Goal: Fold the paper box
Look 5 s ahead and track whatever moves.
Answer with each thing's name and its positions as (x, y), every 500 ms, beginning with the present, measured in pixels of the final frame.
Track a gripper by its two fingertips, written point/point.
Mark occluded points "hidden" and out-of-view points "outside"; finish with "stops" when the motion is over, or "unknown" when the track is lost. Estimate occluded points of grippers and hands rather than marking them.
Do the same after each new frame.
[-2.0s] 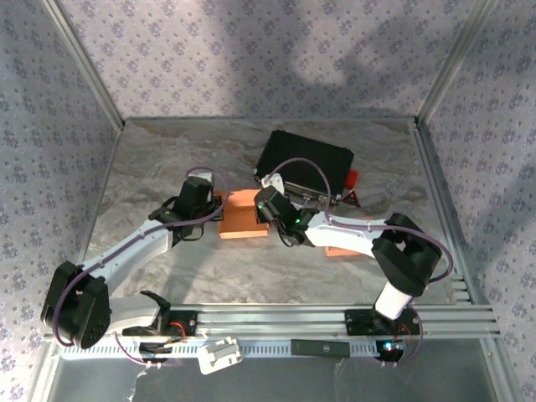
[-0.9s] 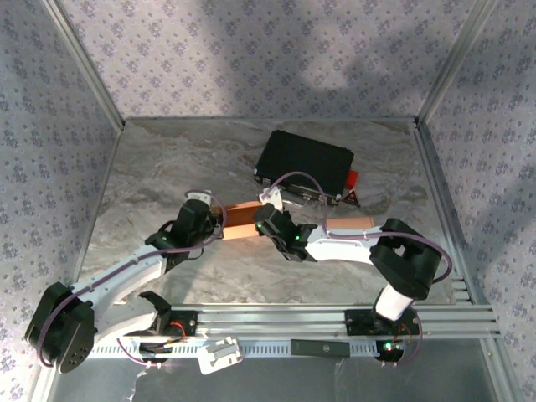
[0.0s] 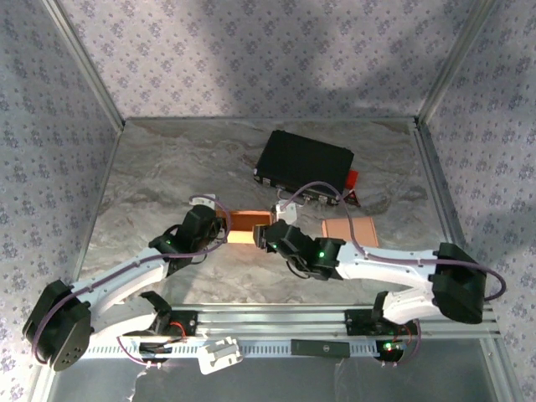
orange paper box with flaps: (249, 227) (251, 228) (250, 228) (250, 228) (250, 225) (252, 218) (254, 219) (259, 223) stops
robot's left gripper: (223, 221)/(223, 221) (224, 222)/(225, 222) (224, 223)/(225, 223) (225, 223)/(225, 223) (222, 224)/(227, 223) (206, 224)/(223, 222) (212, 225)/(226, 222) (221, 226)/(233, 222) (222, 225)/(232, 221) (232, 230)/(239, 227) (232, 232)/(238, 230)
robot's right gripper: (258, 227)/(275, 225) (273, 227)/(286, 235) (258, 210)/(264, 225) (247, 206)/(251, 218) (247, 211)/(248, 213) (251, 219)/(251, 220) (258, 231)/(258, 232) (263, 233)/(266, 242) (276, 218)/(286, 233) (288, 206)/(302, 212) (279, 214)/(291, 219)

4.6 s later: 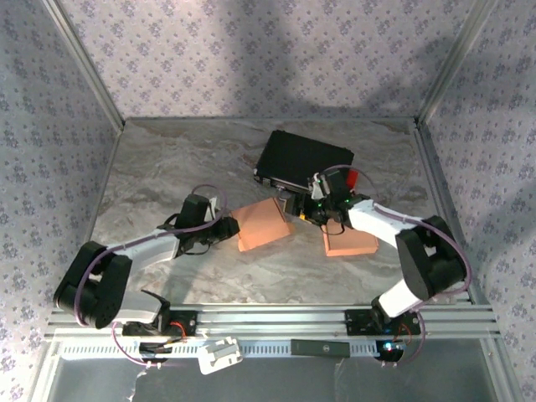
orange paper box with flaps: (261, 224) (261, 225) (260, 225) (258, 222) (256, 219) (251, 216) (249, 215) (249, 216) (249, 217) (250, 218) (238, 223)
robot's left gripper: (232, 231)/(239, 228) (233, 231)/(237, 229) (233, 230)/(235, 229) (230, 229)/(231, 229) (221, 232)/(229, 228) (213, 235)/(221, 214) (228, 234)/(230, 211) (229, 225)/(229, 209) (227, 224)/(227, 211) (227, 224)/(228, 213) (215, 231)/(216, 220)
robot's right gripper: (286, 209)/(299, 216) (277, 215)/(290, 220) (274, 218)/(286, 222) (266, 217)/(275, 221) (261, 218)/(266, 223) (261, 213)/(264, 222) (258, 212)/(260, 223) (258, 213)/(259, 224) (259, 213)/(261, 226) (261, 213)/(265, 231) (278, 205)/(292, 217)

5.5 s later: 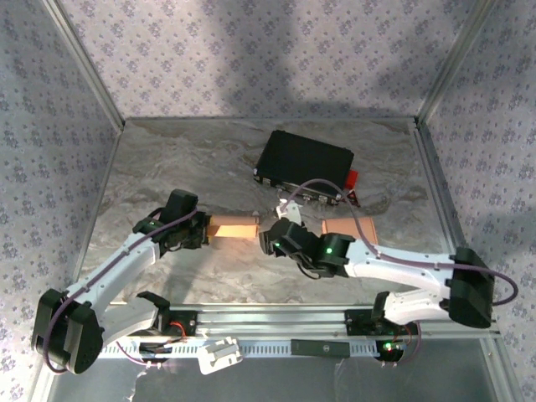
orange paper box with flaps: (232, 226) (232, 226) (230, 225) (229, 222) (228, 219) (227, 211) (229, 207) stops
robot's left gripper: (209, 234)/(210, 224) (209, 234)/(209, 224) (208, 233)/(208, 224) (208, 233)/(208, 221) (205, 234)/(206, 212) (206, 223)/(207, 212) (206, 221)/(206, 213) (206, 220)/(207, 213) (206, 220)/(206, 212) (205, 227)/(207, 210) (207, 238)/(211, 224)
robot's right gripper: (265, 234)/(286, 229) (249, 229)/(268, 221) (250, 230)/(265, 224) (251, 225)/(262, 222) (249, 212)/(258, 211) (249, 215)/(259, 214) (261, 204)/(279, 217) (252, 191)/(257, 214) (241, 186)/(245, 207) (245, 189)/(250, 210) (245, 199)/(252, 217)

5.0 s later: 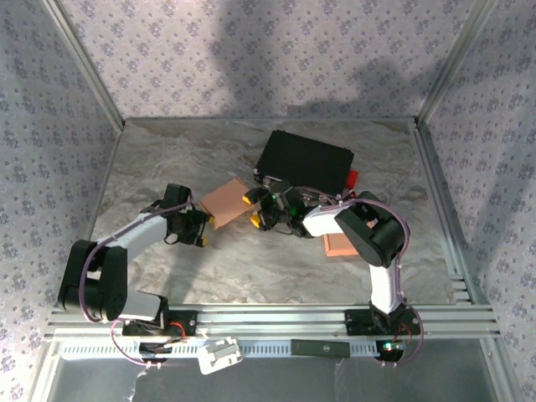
orange paper box with flaps: (229, 203) (229, 206) (230, 205) (230, 204) (229, 203) (227, 201) (234, 204) (260, 211) (275, 218) (278, 223) (279, 222)
robot's left gripper: (206, 238)/(211, 224) (201, 216)/(207, 201) (207, 215)/(213, 207) (209, 211)/(210, 210) (206, 211)/(206, 211) (205, 211)/(205, 211) (190, 209)/(205, 194) (224, 205)/(246, 221) (259, 213)/(267, 244) (262, 207)/(268, 234) (264, 213)/(267, 233)
robot's right gripper: (245, 199)/(252, 217) (248, 207)/(252, 218) (261, 200)/(269, 215) (258, 198)/(268, 213) (244, 196)/(255, 210) (234, 190)/(242, 198) (242, 193)/(246, 200) (274, 201)/(276, 213) (289, 212)/(292, 224) stops

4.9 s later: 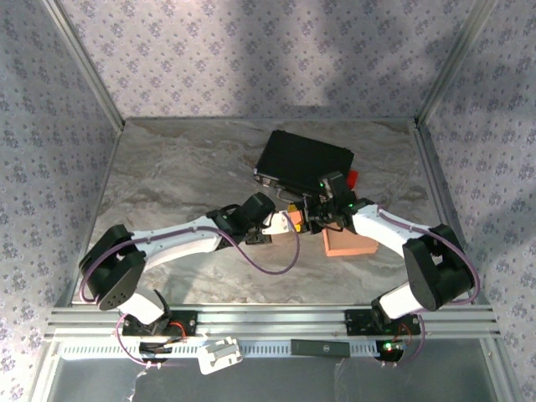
robot's left gripper: (264, 211)/(267, 232) (264, 220)/(266, 239) (264, 226)/(265, 240) (262, 233)/(267, 254) (267, 234)/(273, 252) (241, 194)/(255, 195) (256, 212)/(266, 209) (259, 220)/(266, 218) (255, 217)/(256, 217) (252, 217)/(256, 216) (227, 180)/(253, 194)
robot's right gripper: (289, 213)/(291, 225) (298, 207)/(303, 228) (312, 207)/(317, 225) (307, 220)/(316, 240) (303, 225)/(312, 243) (304, 212)/(316, 227) (304, 217)/(317, 232) (302, 219)/(314, 233) (294, 220)/(308, 233) (285, 216)/(292, 224) (286, 213)/(290, 223)

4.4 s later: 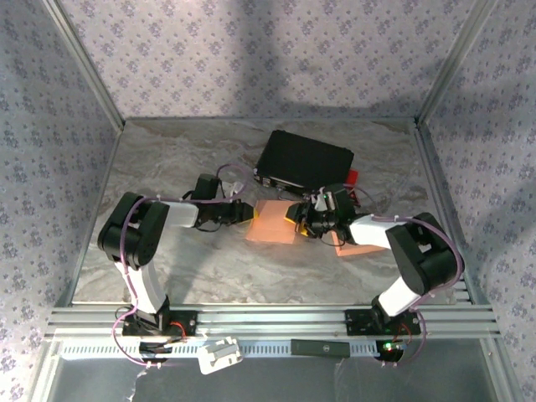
orange paper box with flaps: (274, 222) (279, 225) (284, 228) (289, 230) (290, 233) (285, 240) (275, 248) (273, 247) stops
robot's left gripper: (254, 217)/(256, 216) (231, 189)/(255, 200) (275, 216)/(283, 249) (272, 220)/(274, 244) (274, 225)/(275, 240) (271, 231)/(272, 245) (257, 243)/(258, 257) (256, 240)/(258, 257) (257, 240)/(259, 254) stops
robot's right gripper: (285, 216)/(294, 226) (285, 212)/(290, 221) (293, 221)/(297, 232) (295, 225)/(300, 236) (297, 221)/(303, 237) (315, 204)/(323, 225) (320, 212)/(331, 217) (303, 234)/(316, 231) (300, 230)/(312, 227) (298, 232)/(306, 229) (296, 231)/(298, 229)

